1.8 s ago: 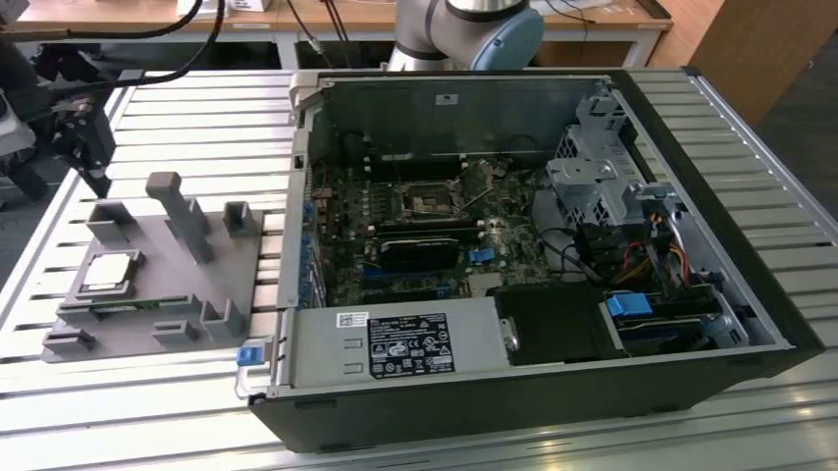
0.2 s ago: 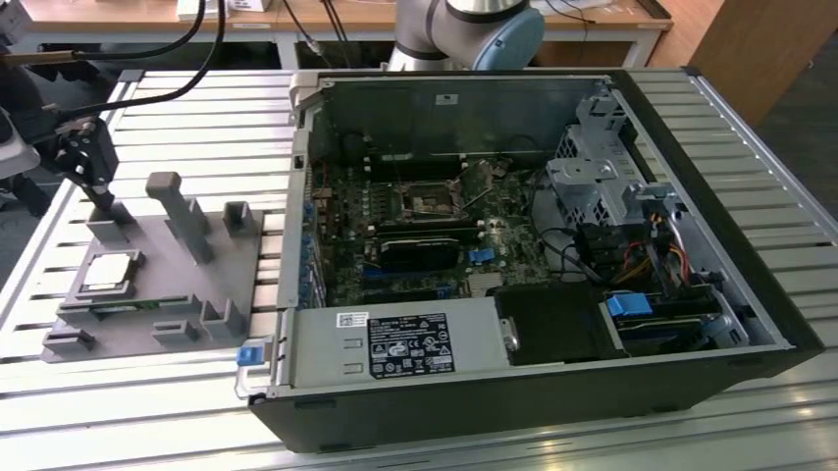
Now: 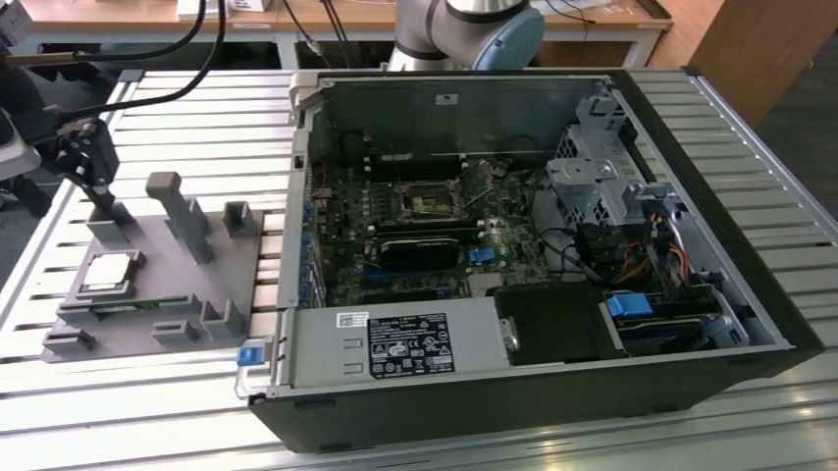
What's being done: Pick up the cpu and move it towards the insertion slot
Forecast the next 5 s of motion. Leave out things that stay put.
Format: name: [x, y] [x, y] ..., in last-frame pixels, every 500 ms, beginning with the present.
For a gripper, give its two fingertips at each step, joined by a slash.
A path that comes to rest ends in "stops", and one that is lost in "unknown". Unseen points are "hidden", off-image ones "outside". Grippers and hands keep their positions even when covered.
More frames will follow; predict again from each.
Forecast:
gripper: [104, 206]/[45, 209] [105, 207]/[46, 211] [105, 208]/[47, 212] [107, 210]/[49, 214] [108, 211]/[50, 215] [108, 213]/[50, 217] [107, 216]/[50, 219] [108, 221]/[51, 225] [109, 227]/[53, 231] [112, 231]/[56, 235] [115, 235]/[60, 239]

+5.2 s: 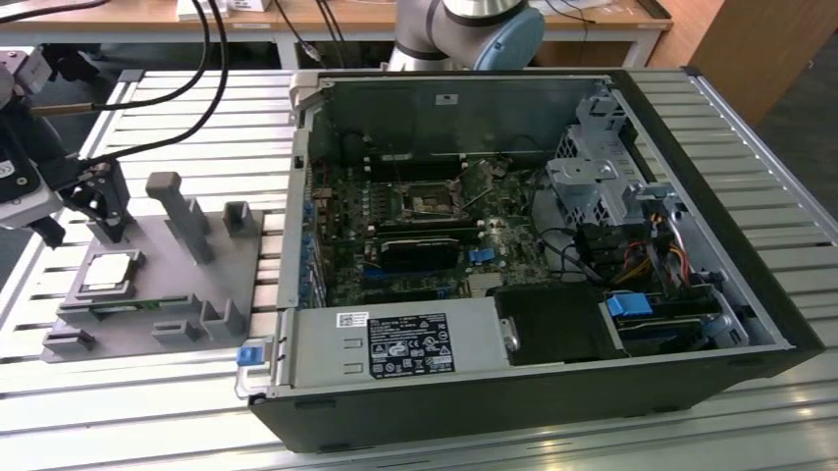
gripper: [115, 235]/[60, 239] [115, 236]/[61, 240] [116, 237]/[61, 241] [117, 238]/[62, 243] [118, 240]/[63, 244] [118, 241]/[64, 245] [118, 243]/[64, 248] [118, 245]/[64, 249] [118, 248]/[65, 252] [119, 251]/[66, 255] [122, 253]/[67, 258]

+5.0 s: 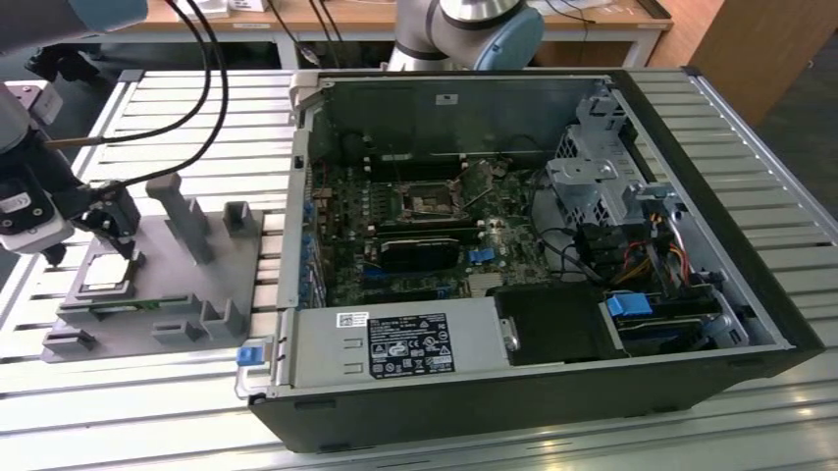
gripper: [122, 253]/[67, 258] [127, 254]/[64, 259] [129, 258]/[67, 263] [129, 260]/[67, 265] [130, 262]/[69, 267] [131, 264]/[70, 268] [132, 265]/[72, 269] [133, 266]/[73, 270] stops

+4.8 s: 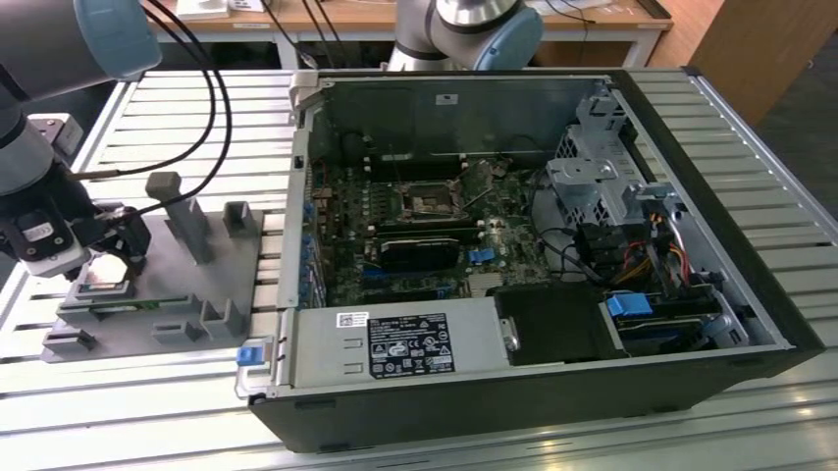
gripper: [136, 269]/[78, 273] [133, 270]/[81, 274] [132, 271]/[81, 274] [130, 271]/[85, 274] [128, 272]/[89, 274] [128, 271]/[89, 274] [126, 269]/[86, 271] [124, 267]/[84, 269] [122, 264]/[82, 267] stops

